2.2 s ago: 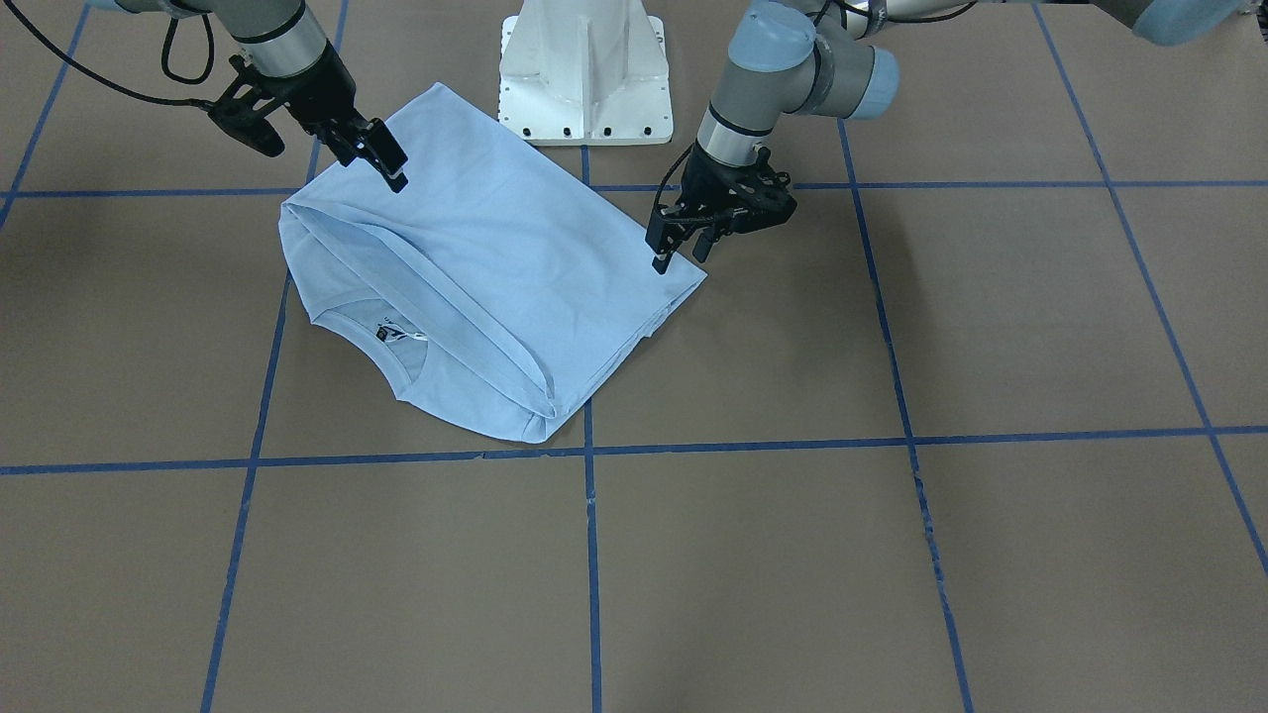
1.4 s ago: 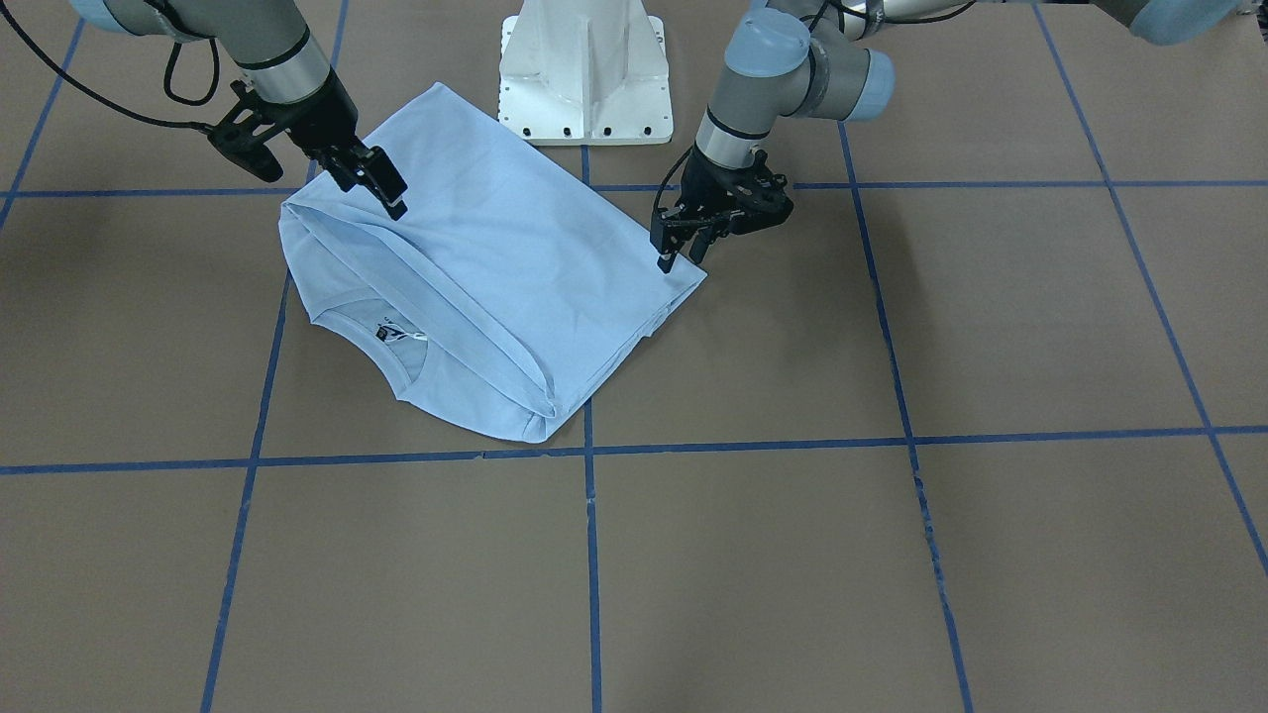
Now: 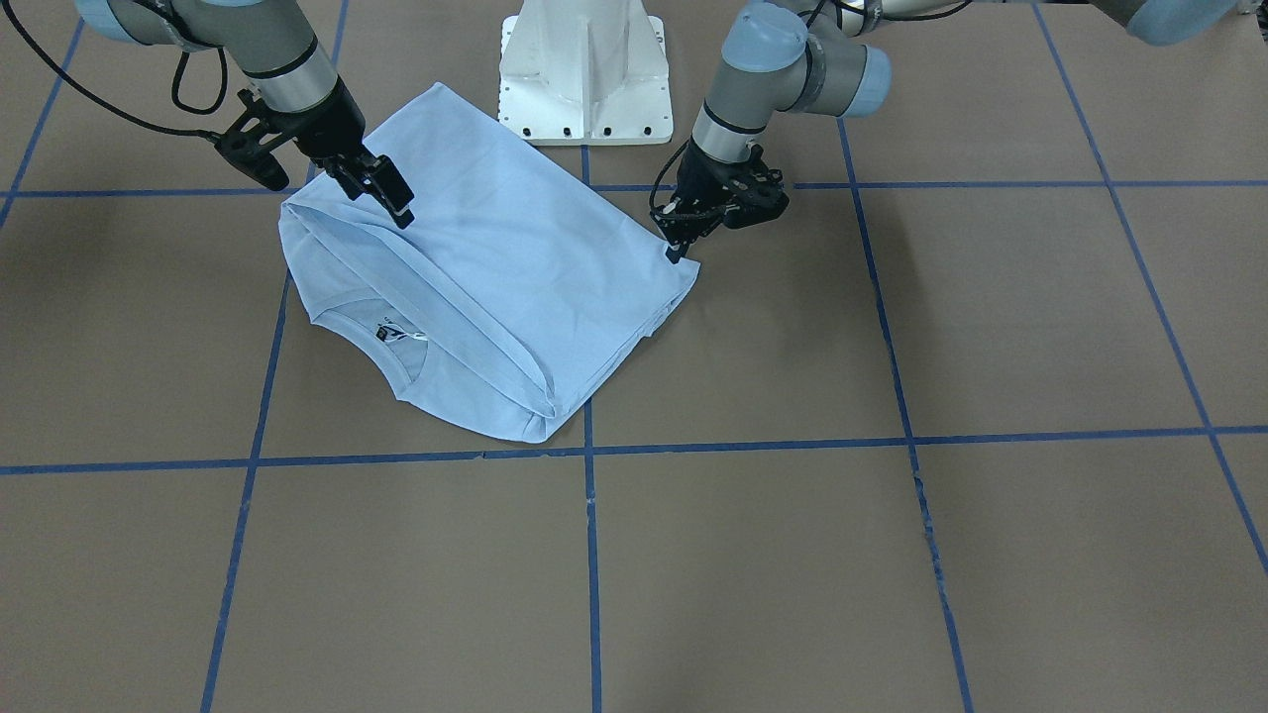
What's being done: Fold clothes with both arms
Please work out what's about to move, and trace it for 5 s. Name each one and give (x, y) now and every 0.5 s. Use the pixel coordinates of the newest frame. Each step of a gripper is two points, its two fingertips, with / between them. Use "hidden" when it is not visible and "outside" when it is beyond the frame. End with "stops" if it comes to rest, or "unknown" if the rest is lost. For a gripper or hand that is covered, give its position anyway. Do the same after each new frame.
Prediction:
light blue T-shirt: (481, 267) (526, 296) (551, 347) (569, 391) stops
robot's left gripper: (672, 264)/(672, 264) (713, 321)/(713, 321) (727, 449)/(727, 449) (719, 533)/(718, 533) (732, 497)/(700, 504) (751, 445)/(720, 448) stops
robot's right gripper: (407, 226)/(362, 200) (406, 228)/(360, 202) (404, 235)/(359, 210) (415, 240)/(370, 217) (470, 246)/(420, 228) (504, 234)/(450, 231) (521, 240)/(468, 239) (515, 247)/(484, 247) (512, 249)/(485, 248) (496, 246)/(496, 246) (471, 243)/(471, 243)

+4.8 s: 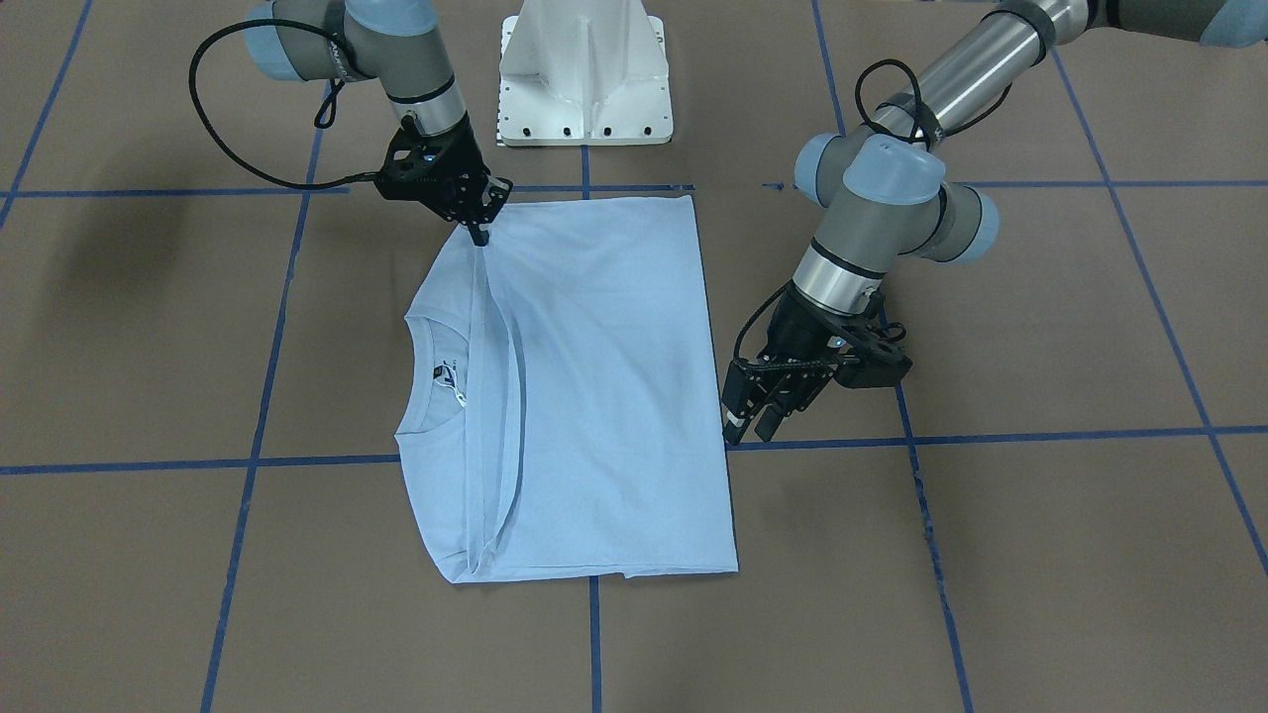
robot's left gripper: (759, 440)/(728, 443) (759, 440)/(728, 443) (758, 439)/(728, 442) (756, 437)/(726, 439) (747, 398)/(717, 399) (741, 382)/(711, 384) (740, 381)/(710, 383) (740, 381)/(710, 382) (742, 378)/(712, 380) (693, 279)/(666, 284) (686, 198)/(661, 206)
robot's right gripper: (484, 245)/(484, 245) (469, 242)/(468, 242) (487, 240)/(450, 237) (489, 242)/(453, 232) (493, 237)/(456, 224) (493, 238)/(456, 225) (491, 241)/(454, 228) (488, 241)/(459, 230) (480, 234)/(478, 233) stops

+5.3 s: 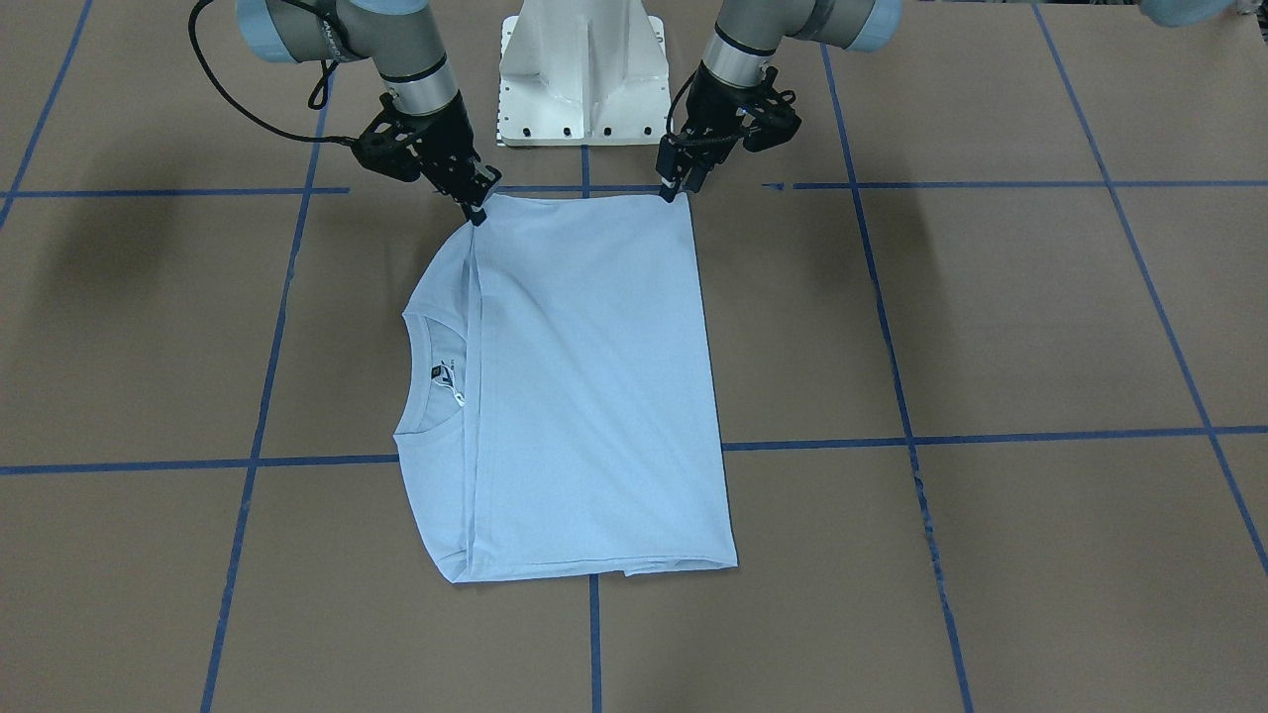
light blue T-shirt: (569, 390) (569, 390) (569, 390) (570, 384) (571, 377) (573, 360) (576, 344) (575, 353) (573, 377) stops
robot's left gripper: (693, 195)/(668, 204) (692, 197)/(668, 208) (689, 198)/(669, 206) (677, 201)/(676, 201) (670, 167)/(670, 167) (662, 91)/(661, 91) (666, 124)/(665, 124) (690, 240)/(689, 240) (703, 338)/(702, 338) (721, 417)/(719, 417) (779, 468)/(729, 482)
robot's right gripper: (479, 225)/(477, 224) (479, 225)/(477, 224) (479, 225)/(477, 224) (480, 224)/(477, 224) (483, 209)/(481, 208) (478, 138)/(476, 137) (466, 184)/(465, 183) (466, 295)/(464, 294) (471, 354)/(469, 352) (467, 407)/(465, 405) (447, 517)/(402, 498)

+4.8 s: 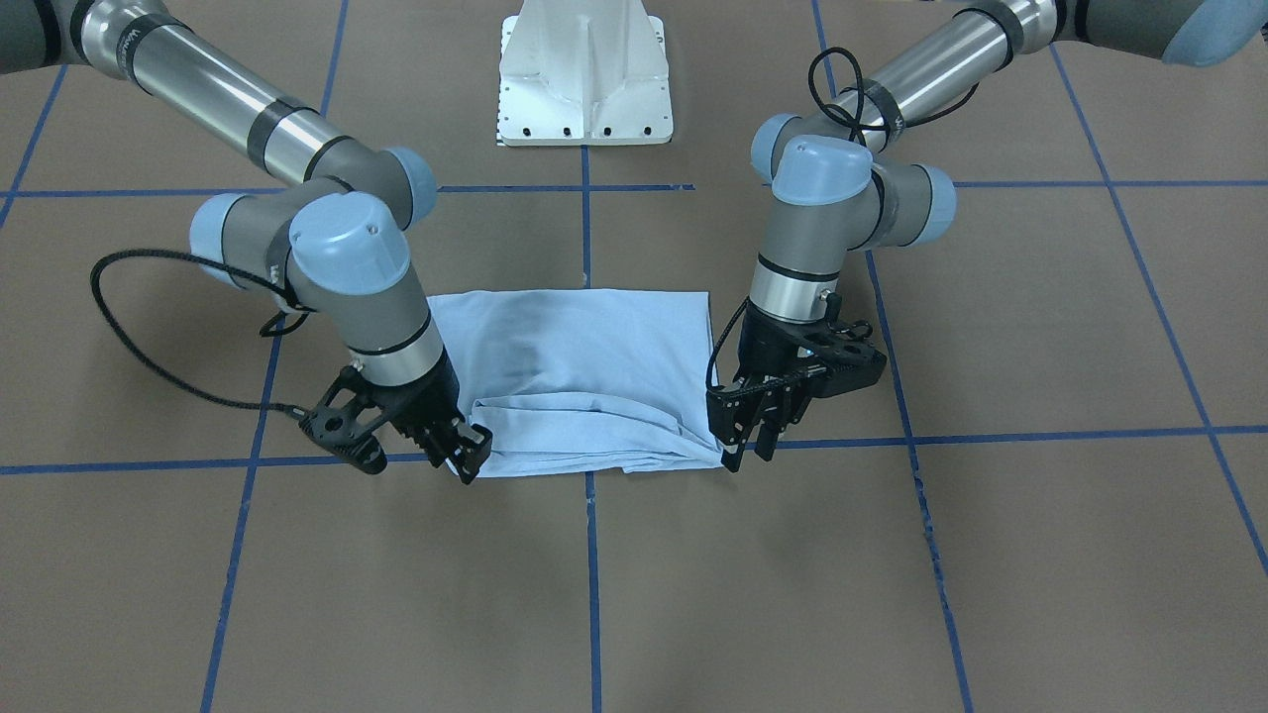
robot's left gripper: (753, 460)/(732, 466) (773, 449)/(710, 461) (762, 414)/(696, 419) (766, 411)/(701, 415) stops
robot's right gripper: (468, 472)/(448, 461) (446, 510)/(381, 486) (496, 402)/(477, 398) (526, 376)/(526, 376) (521, 423)/(521, 423) (467, 528)/(467, 528) (510, 496)/(510, 496) (552, 397)/(552, 397) (556, 384)/(556, 384) (537, 452)/(537, 452) (496, 524)/(496, 524)

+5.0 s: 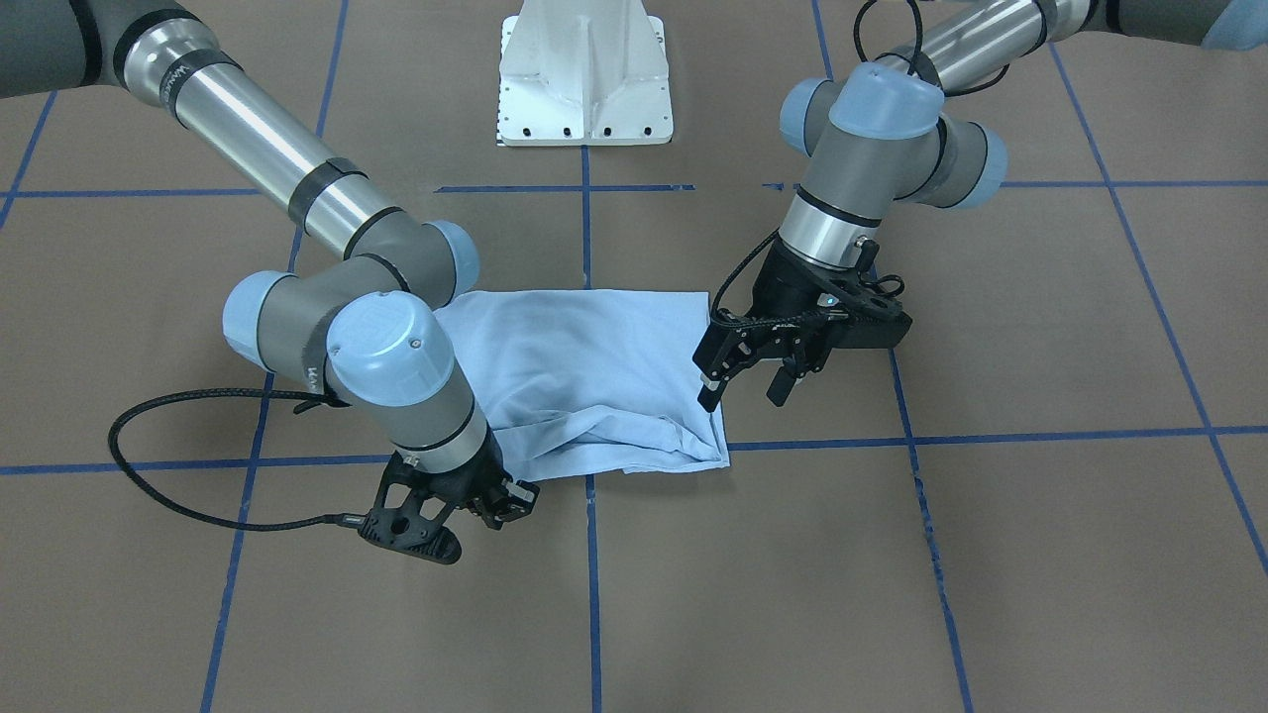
light blue T-shirt: (573, 382) (573, 382) (573, 382) (573, 382) (577, 395) (584, 415) stops
robot's left gripper: (764, 403)/(700, 406) (697, 377)/(649, 379) (629, 382)/(625, 382) (610, 408)/(610, 408) (663, 499)/(662, 498) (721, 552)/(721, 551) (815, 487)/(814, 487) (992, 374)/(992, 374) (1177, 258)/(1177, 258) outside/(1226, 203) outside/(1222, 156)
robot's right gripper: (492, 526)/(492, 526) (393, 522)/(393, 522) (297, 472)/(297, 472) (273, 450)/(273, 450) (275, 448)/(275, 448) (276, 447)/(276, 447) (196, 450)/(196, 450) outside outside outside outside

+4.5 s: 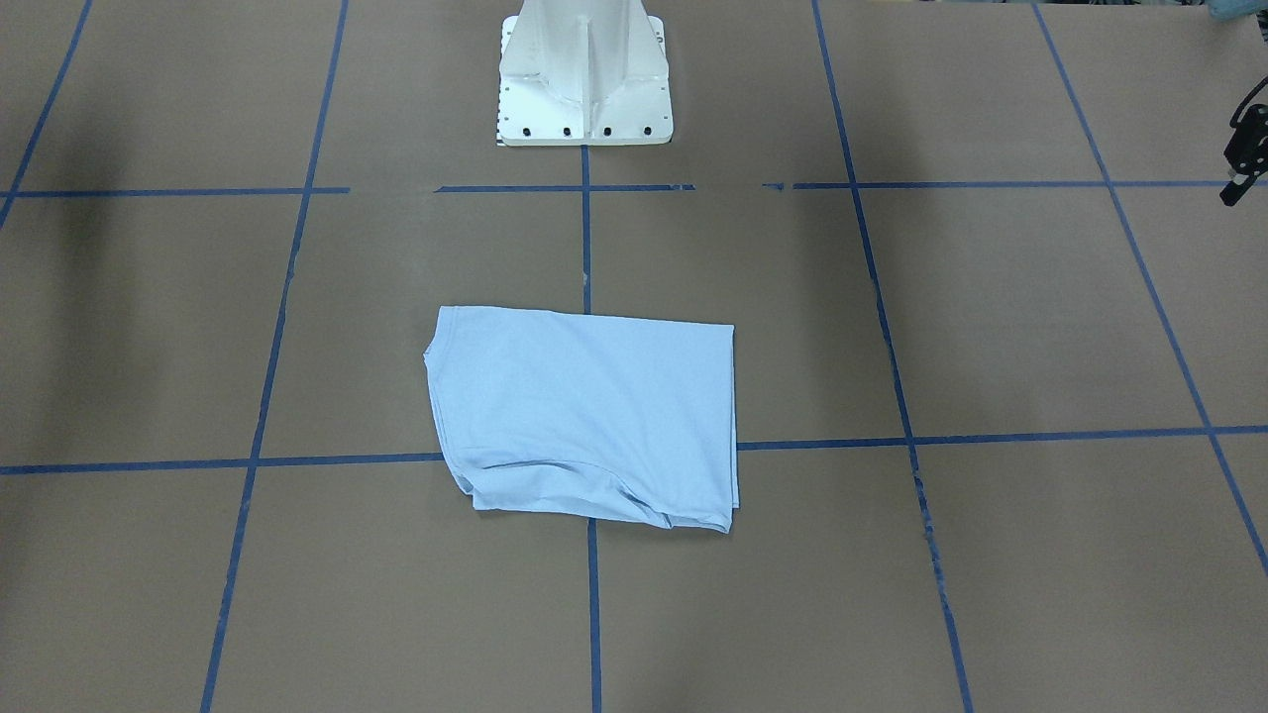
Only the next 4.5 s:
robot's left gripper: outside/(1226, 205) outside/(1222, 159) outside/(1235, 133) outside/(1235, 133) outside/(1236, 135) outside/(1236, 137) outside/(1237, 140) outside/(1238, 144) stops

